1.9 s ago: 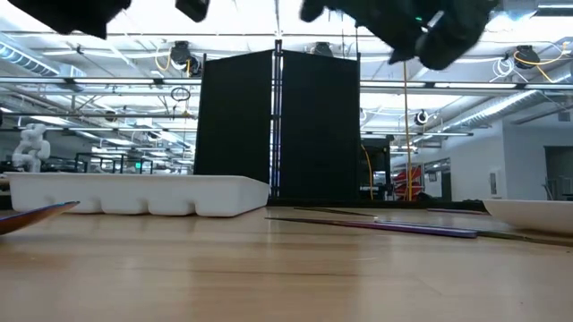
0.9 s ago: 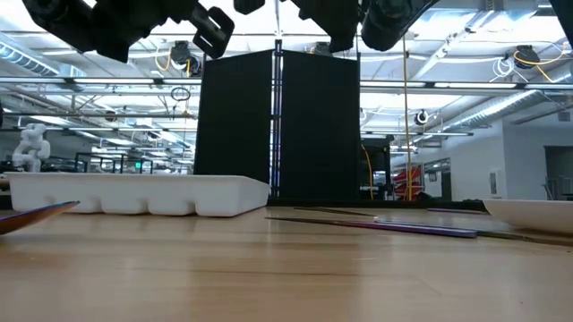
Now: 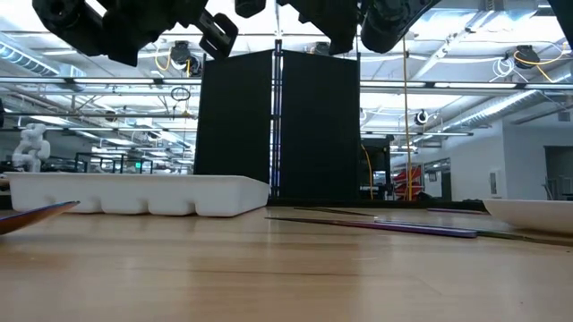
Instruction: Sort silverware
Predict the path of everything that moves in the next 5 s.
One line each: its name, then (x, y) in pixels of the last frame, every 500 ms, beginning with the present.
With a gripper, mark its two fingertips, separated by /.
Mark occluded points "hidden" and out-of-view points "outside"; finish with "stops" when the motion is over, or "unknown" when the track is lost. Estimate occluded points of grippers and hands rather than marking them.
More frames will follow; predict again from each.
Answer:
iridescent fork: hidden hidden hidden hidden (227, 74) (200, 115) (202, 162) (202, 170) (204, 173) hidden hidden
robot's left gripper: outside outside outside (207, 16)/outside (159, 26)/(145, 9) (155, 12)/outside outside outside outside outside outside
robot's right gripper: outside outside outside outside (225, 32)/(225, 32) (200, 107)/(200, 107) (198, 162)/(198, 162) (200, 173)/(201, 173) (196, 172)/(204, 178) (197, 159)/(206, 166) (225, 90)/(232, 99)

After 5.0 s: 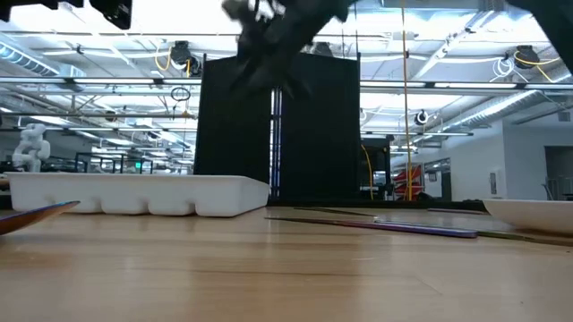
iridescent spoon: (21, 219) (21, 219) (21, 219) (21, 219) (21, 219) (20, 216) (25, 172) (72, 108) (109, 99) (133, 130) (157, 160)
robot's left gripper: outside (165, 7)/outside (28, 71)/outside outside outside outside outside (76, 72)/(75, 71) (165, 108)/(166, 108) (167, 86)/(168, 86) (163, 157)/(164, 157)
robot's right gripper: (225, 90)/(232, 99) (254, 18)/(257, 33) outside/(279, 18) outside/(247, 9) outside/(244, 13) outside/(243, 9) outside/(243, 9) outside/(239, 5) outside (261, 50)/(264, 59) (259, 50)/(260, 64)

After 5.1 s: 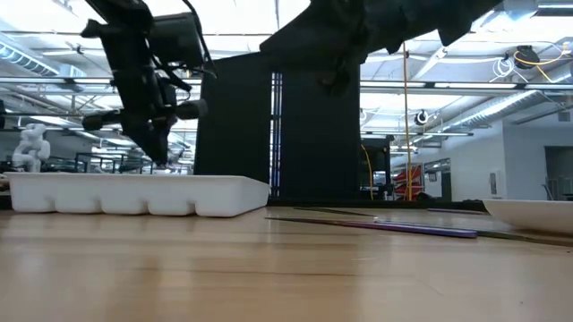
robot's left gripper: (162, 164)/(164, 164) (170, 186)/(171, 186) (166, 187)/(174, 187) (165, 130)/(171, 129) outside outside outside outside outside outside outside
robot's right gripper: (261, 49)/(262, 62) (271, 23)/(270, 36) (271, 22)/(270, 34) (279, 41)/(277, 52) (286, 58)/(284, 68) (284, 54)/(282, 64) stops

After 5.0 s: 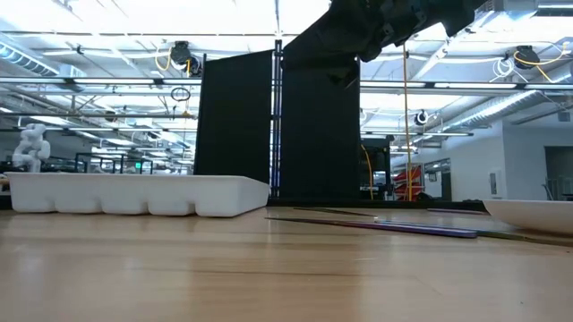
slim metal knife: hidden hidden hidden (49, 148) (73, 147) (91, 160) hidden hidden hidden hidden hidden
robot's left gripper: outside outside outside (0, 161)/outside (73, 147)/(77, 147) (121, 156)/(127, 154) (121, 184)/(127, 184) (119, 195)/(124, 195) (126, 169)/(130, 168) (209, 121)/(208, 118) (284, 83)/(282, 81)
robot's right gripper: (283, 53)/(282, 63) (284, 53)/(282, 63) (284, 53)/(282, 63) (284, 54)/(282, 63) (284, 55)/(282, 65) (284, 54)/(282, 64) (289, 64)/(287, 73) (291, 67)/(289, 76) (296, 75)/(293, 84) (333, 129)/(334, 135) (371, 139)/(372, 144)

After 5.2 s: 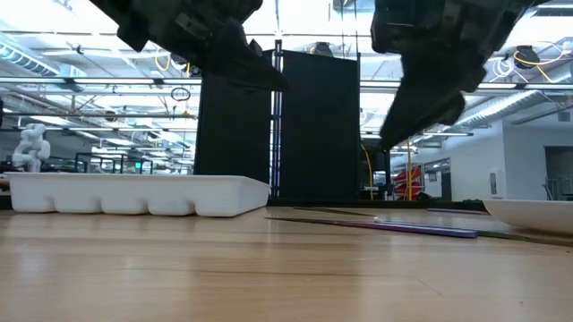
dark metal knife: (334, 211) (334, 211) (334, 211) (334, 211) (334, 211) (329, 211) (317, 211) (309, 211) (309, 211) (313, 211) (318, 212)
robot's left gripper: (287, 84)/(283, 81) (261, 89)/(255, 86) (263, 100)/(256, 97) (289, 104)/(287, 102) (279, 130)/(277, 129) (276, 130)/(274, 128) (264, 149)/(261, 147) (275, 134)/(272, 131) (271, 140)/(269, 138) (269, 143)/(267, 141) (273, 138)/(271, 136)
robot's right gripper: (381, 137)/(382, 144) (472, 160)/(476, 168) (486, 177)/(489, 184) (382, 182)/(383, 182) (331, 183)/(331, 183) (334, 208)/(334, 208) (331, 219)/(331, 219) (311, 179)/(311, 179) (294, 201)/(294, 201) (301, 203)/(301, 203) (323, 212)/(323, 212)

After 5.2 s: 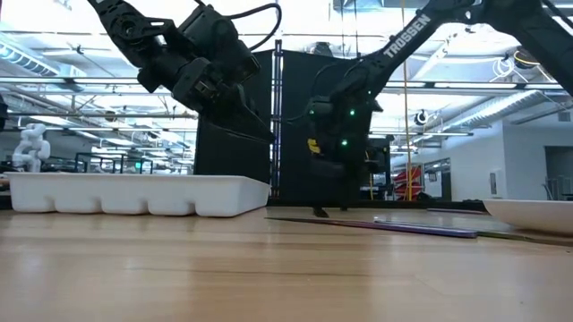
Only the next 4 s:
dark metal knife: (320, 212) (319, 212) (327, 213) (371, 215) (380, 216) (380, 216) (377, 216) (373, 216) (370, 216)
robot's left gripper: (273, 138)/(271, 136) (272, 139)/(270, 137) (272, 139)/(270, 138) (271, 141)/(268, 139) (307, 102)/(306, 99) (359, 148)/(360, 145) (359, 162)/(362, 158) (361, 147)/(371, 141) (351, 150)/(362, 145)
robot's right gripper: (346, 211)/(346, 211) (311, 199)/(311, 199) (326, 211)/(326, 211) (358, 190)/(358, 190) (375, 187)/(375, 187) (374, 205)/(374, 205) (376, 217)/(376, 217) (380, 223)/(380, 223) (380, 224)/(380, 224)

